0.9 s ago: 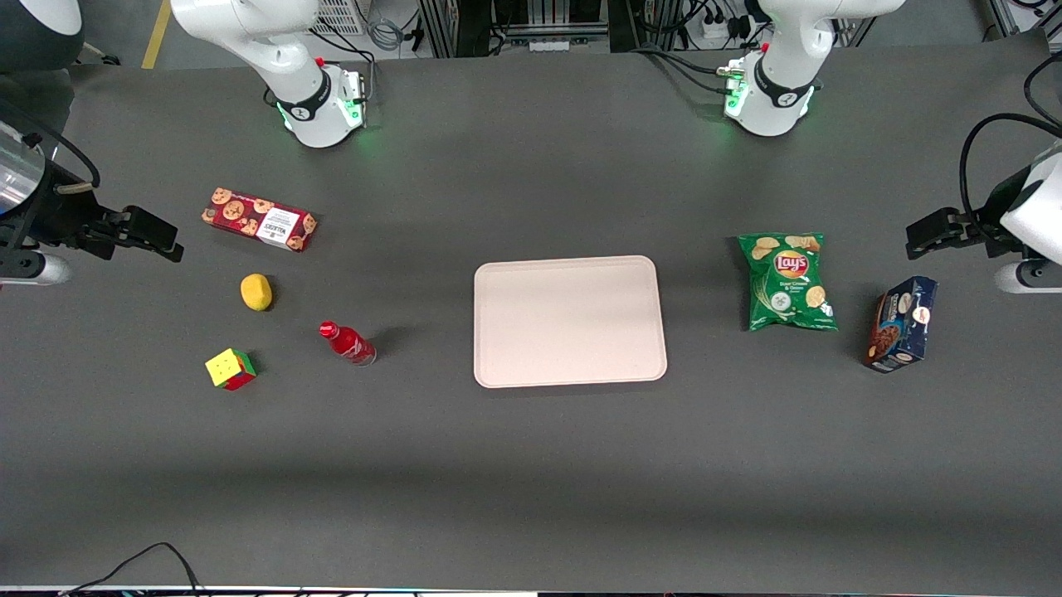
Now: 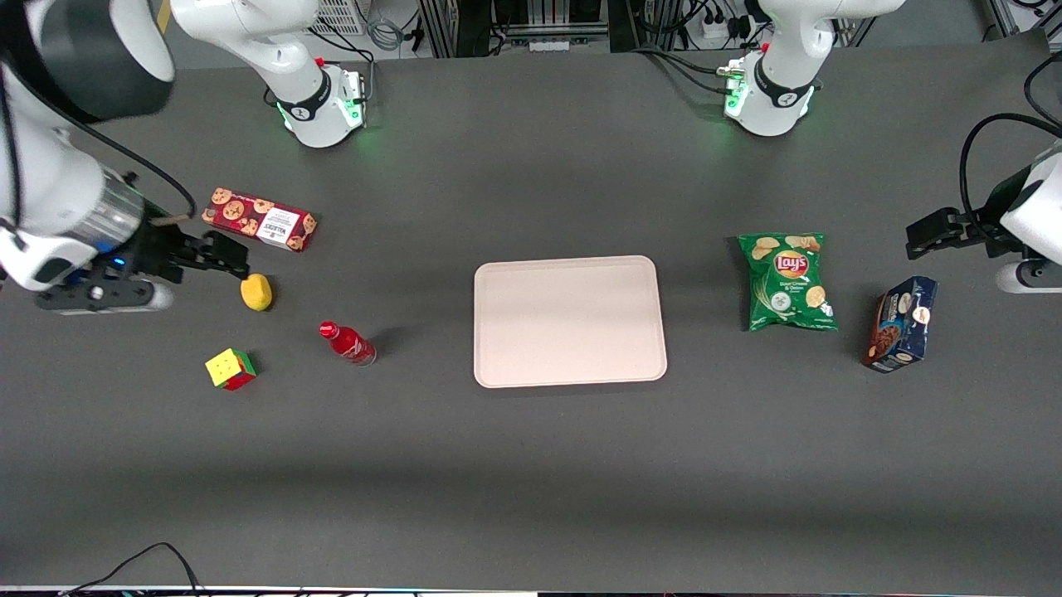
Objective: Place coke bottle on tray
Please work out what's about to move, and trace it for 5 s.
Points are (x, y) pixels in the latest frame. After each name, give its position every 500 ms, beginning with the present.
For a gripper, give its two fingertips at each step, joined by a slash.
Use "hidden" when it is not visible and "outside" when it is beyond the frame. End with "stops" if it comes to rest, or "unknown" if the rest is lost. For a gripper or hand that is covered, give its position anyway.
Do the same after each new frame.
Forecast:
red coke bottle: (348, 343) (348, 343) (348, 343) (348, 343) (348, 343) (348, 343) (341, 336) (318, 300) (348, 274) (411, 294) (474, 315)
gripper: (180, 276)/(241, 272) (251, 293)/(306, 291) (282, 307)/(332, 304) (301, 329)/(349, 325) (310, 334)/(357, 330) (325, 335)/(347, 333) (323, 336)/(339, 334) (283, 278)/(303, 276) (323, 241)/(345, 239) (447, 250)/(467, 250) (486, 298)/(504, 299)

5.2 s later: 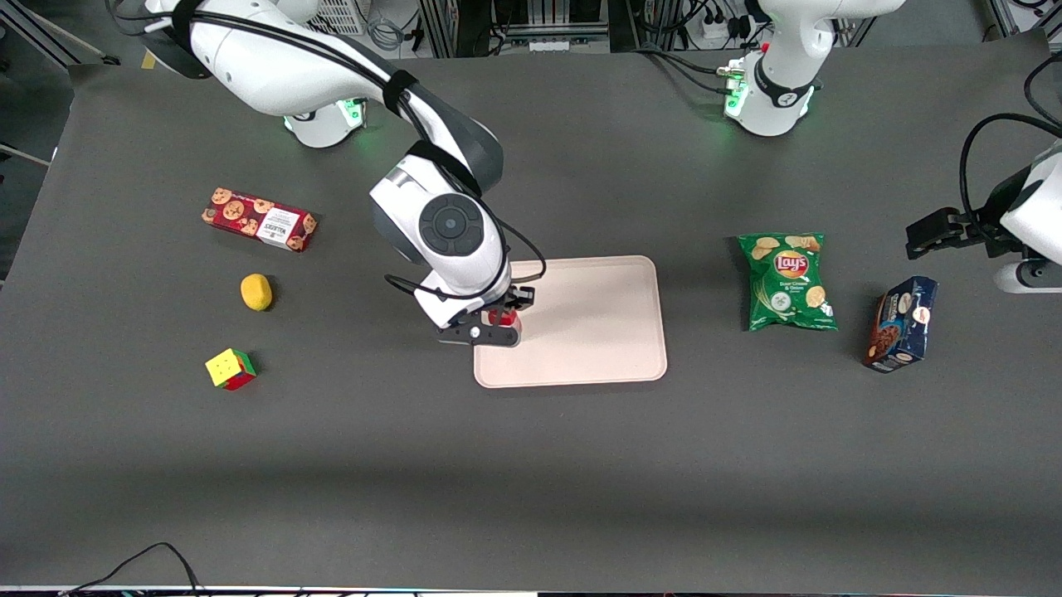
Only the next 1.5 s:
gripper: (493, 308)/(510, 309) (493, 311)/(509, 312) (483, 313)/(516, 316) (456, 312)/(509, 319)

